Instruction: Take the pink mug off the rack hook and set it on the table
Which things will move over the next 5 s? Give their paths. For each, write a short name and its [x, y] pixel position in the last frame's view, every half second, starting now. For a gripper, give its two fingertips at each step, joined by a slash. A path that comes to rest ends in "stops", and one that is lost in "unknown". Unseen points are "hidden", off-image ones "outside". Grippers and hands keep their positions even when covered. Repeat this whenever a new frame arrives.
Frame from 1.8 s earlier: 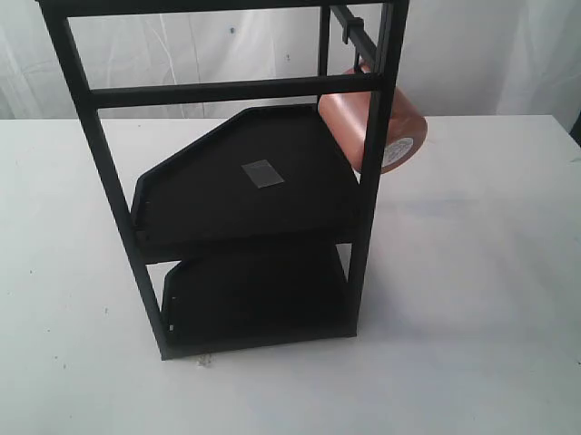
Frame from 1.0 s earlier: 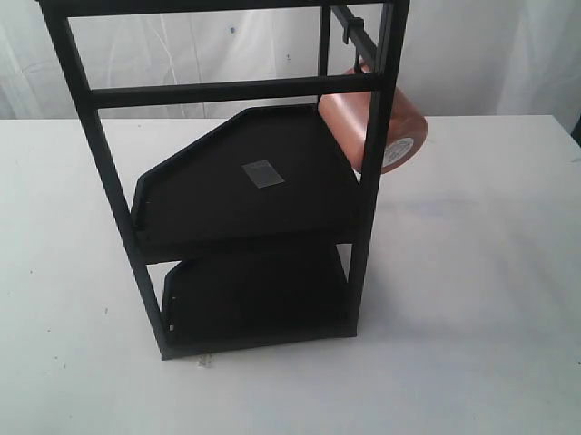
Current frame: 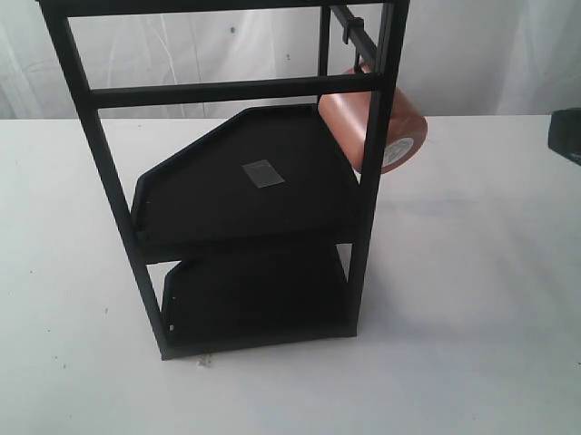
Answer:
pink mug: [373, 122] [373, 122] [373, 122] [373, 122] [373, 122] [373, 122] [373, 122] [370, 120] [366, 118] [365, 113] [367, 107]
robot's right gripper: [547, 135]/outside [554, 109]/outside [500, 100]/[552, 74] [429, 117]/[469, 80] [391, 95]/[432, 57] [389, 104]/[429, 71] [374, 106]/[412, 77] [367, 111]/[403, 83] [358, 109]/[394, 83] [366, 101]/[382, 89] [368, 97]/[379, 88]

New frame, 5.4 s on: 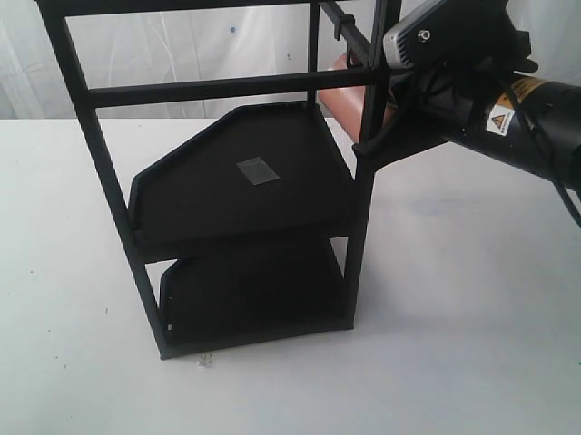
pink mug: [368, 101] [380, 90] [396, 80] [420, 129] [444, 179] [430, 207] [422, 223] [437, 224] [439, 180] [426, 198] [424, 213]
robot's right gripper: [372, 84]/[384, 75] [379, 78]/[392, 69] [391, 62]/[403, 53] [439, 77]/[453, 70] [457, 176]/[470, 172] [418, 193]/[429, 189] [419, 217]/[430, 213] [432, 233]/[443, 229] [426, 175]/[437, 169] [401, 211]/[410, 206] [408, 249]/[414, 245]

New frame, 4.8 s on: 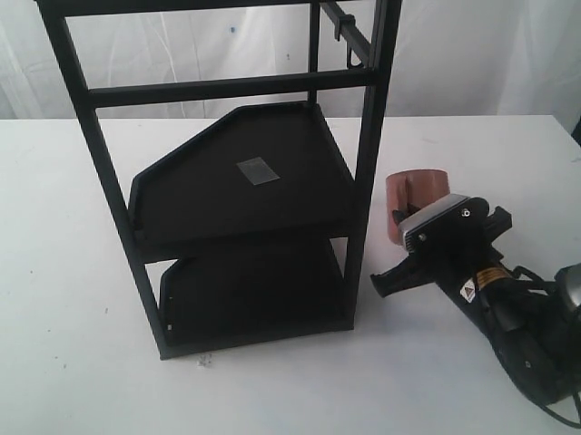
pink mug: [418, 208] [432, 219] [446, 230] [453, 238] [451, 242] stops
robot's right gripper: [401, 221]/[410, 217] [410, 249]/[416, 245] [410, 254]/[416, 250] [405, 256]/[411, 252] [394, 275]/[417, 261] [393, 283]/[422, 265] [398, 286]/[428, 269] [403, 294]/[433, 277] [415, 300]/[447, 283] [431, 298]/[465, 281] [460, 282]/[499, 270]

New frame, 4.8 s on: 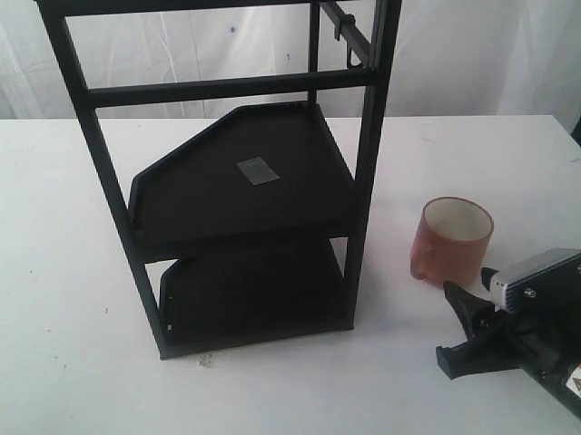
robot's right gripper: [450, 287]/[487, 273] [479, 269]/[521, 259] [516, 229]/[550, 223] [565, 237]/[571, 236] outside outside outside outside outside outside outside

